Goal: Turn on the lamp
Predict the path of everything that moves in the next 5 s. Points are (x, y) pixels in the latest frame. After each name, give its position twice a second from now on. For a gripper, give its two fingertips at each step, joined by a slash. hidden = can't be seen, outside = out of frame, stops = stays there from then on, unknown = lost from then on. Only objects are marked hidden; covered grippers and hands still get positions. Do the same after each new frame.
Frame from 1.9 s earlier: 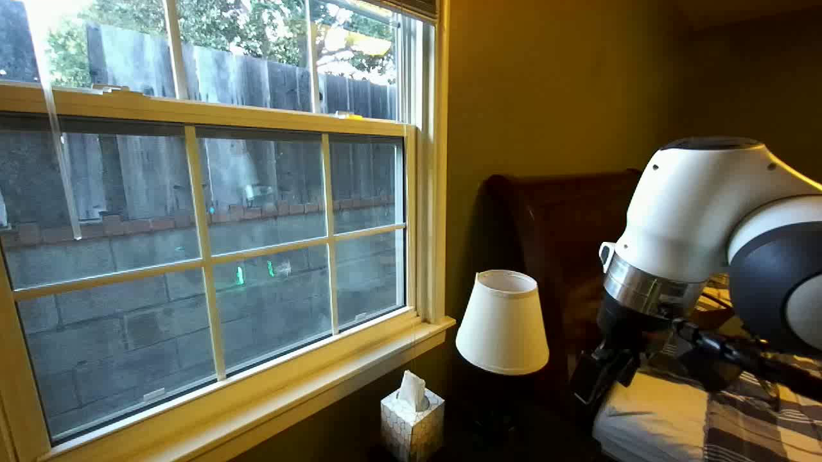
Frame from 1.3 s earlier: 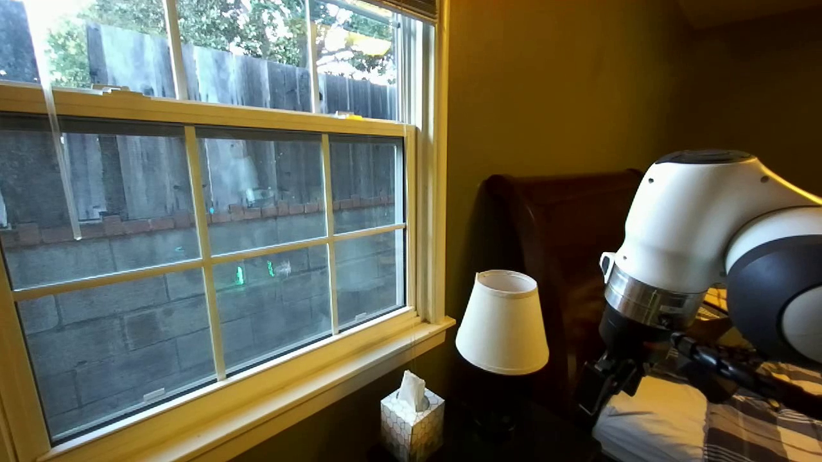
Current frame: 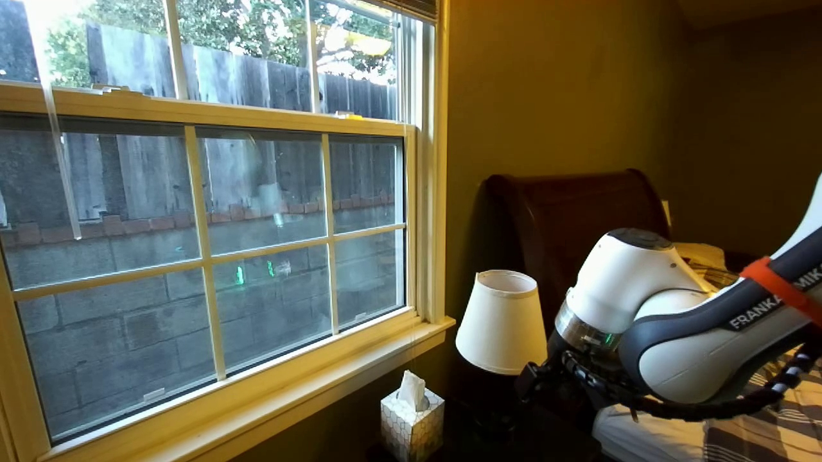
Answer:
gripper: (561, 396)/(524, 407) (571, 418)/(535, 432) (581, 416)/(548, 434) (579, 411)/(546, 427) (571, 378)/(537, 389) (560, 395)/(527, 407) (534, 414)/(517, 422) (525, 425)/(525, 425) (524, 422)/(524, 422) (523, 419)/(523, 419) (517, 414)/(517, 414)

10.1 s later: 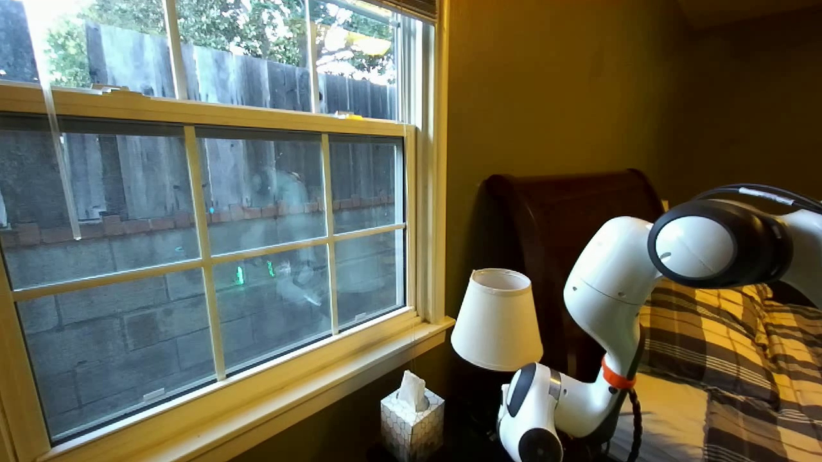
gripper: (501, 414)/(501, 414) (498, 411)/(498, 411) (497, 411)/(497, 411) (497, 410)/(497, 411) (501, 407)/(501, 407) (500, 408)/(499, 408) (498, 409)/(498, 409) (497, 409)/(497, 409) (492, 409)/(491, 410) (485, 412)/(485, 412) (480, 415)/(480, 415)

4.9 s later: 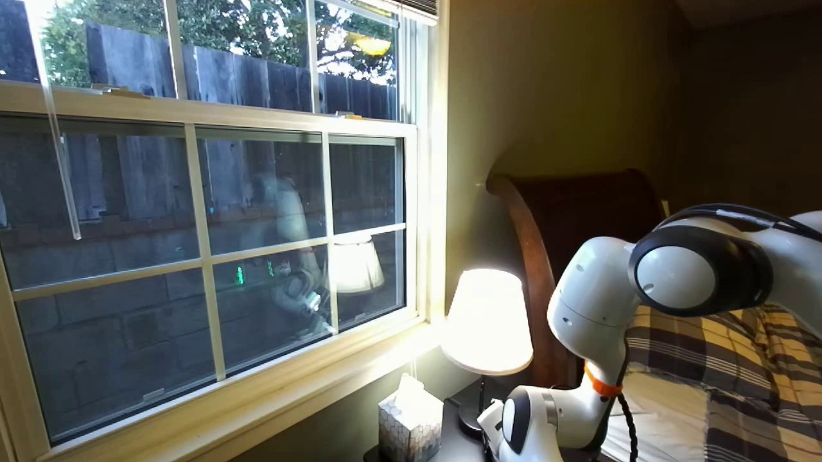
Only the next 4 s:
gripper: (480, 415)/(480, 415) (480, 415)/(480, 415) (481, 417)/(481, 417) (489, 423)/(489, 424) (498, 424)/(498, 424) (495, 416)/(495, 416) (498, 402)/(498, 402) (462, 407)/(462, 408) (431, 395)/(428, 402)

